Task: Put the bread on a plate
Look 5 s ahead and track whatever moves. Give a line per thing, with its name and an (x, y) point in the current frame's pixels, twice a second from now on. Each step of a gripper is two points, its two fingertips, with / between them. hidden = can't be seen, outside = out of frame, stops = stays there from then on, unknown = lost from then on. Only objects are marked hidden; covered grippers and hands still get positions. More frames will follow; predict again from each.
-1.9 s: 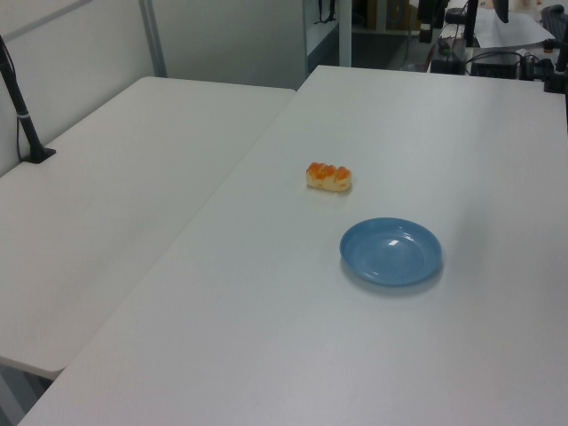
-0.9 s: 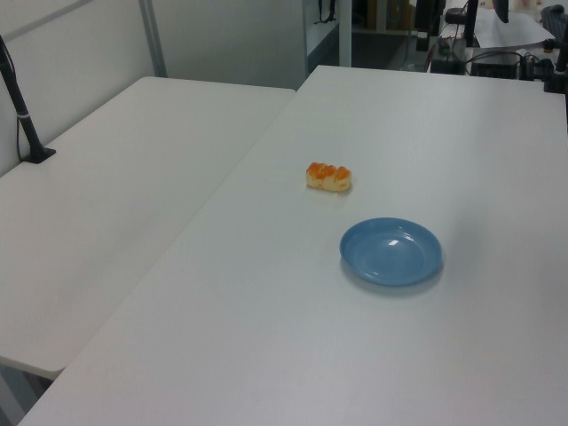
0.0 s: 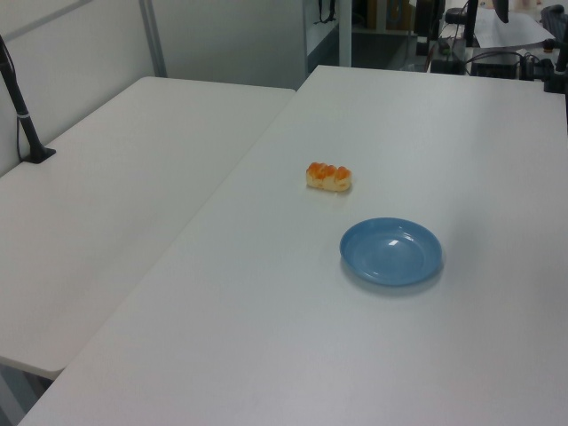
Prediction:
gripper: (432, 40)/(422, 55) (432, 40)/(422, 55) (432, 41)/(422, 55) (431, 41)/(421, 55) (409, 44)/(397, 59) (379, 86)/(364, 101) (366, 115)/(351, 131) (349, 132)/(335, 150) (339, 146)/(326, 165) (337, 158)/(324, 178) (338, 162)/(325, 182)

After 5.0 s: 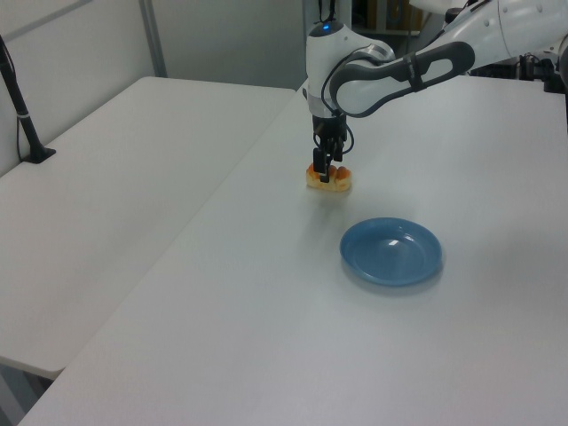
orange-topped bread roll: (328, 177) (329, 177) (327, 168) (338, 121) (374, 159) (392, 193) (396, 217) (396, 236) (396, 248) stops
gripper: (338, 162)/(326, 181) (340, 170)/(330, 187) (333, 170)/(329, 176) (345, 121)/(340, 127) (389, 152)/(384, 159) (399, 203)/(394, 211) (403, 216)/(398, 225) (403, 240)/(398, 250) (407, 226)/(391, 253) (402, 161)/(382, 186) (419, 59)/(405, 80)

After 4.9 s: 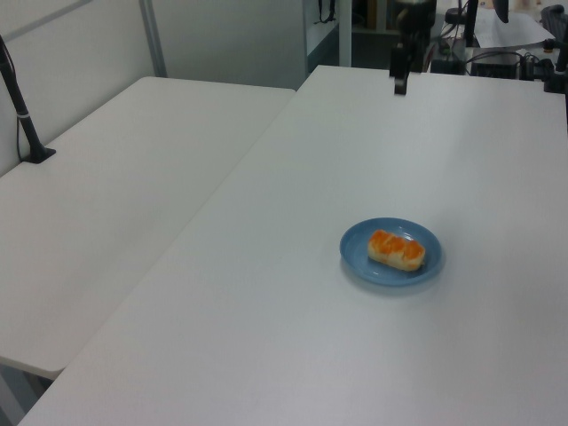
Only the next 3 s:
gripper: (415, 74)/(400, 94) (447, 22)/(436, 40) (453, 15)/(442, 33) (460, 11)/(450, 25) (459, 9)/(449, 23) (459, 9)/(448, 23) (443, 11)/(427, 24)

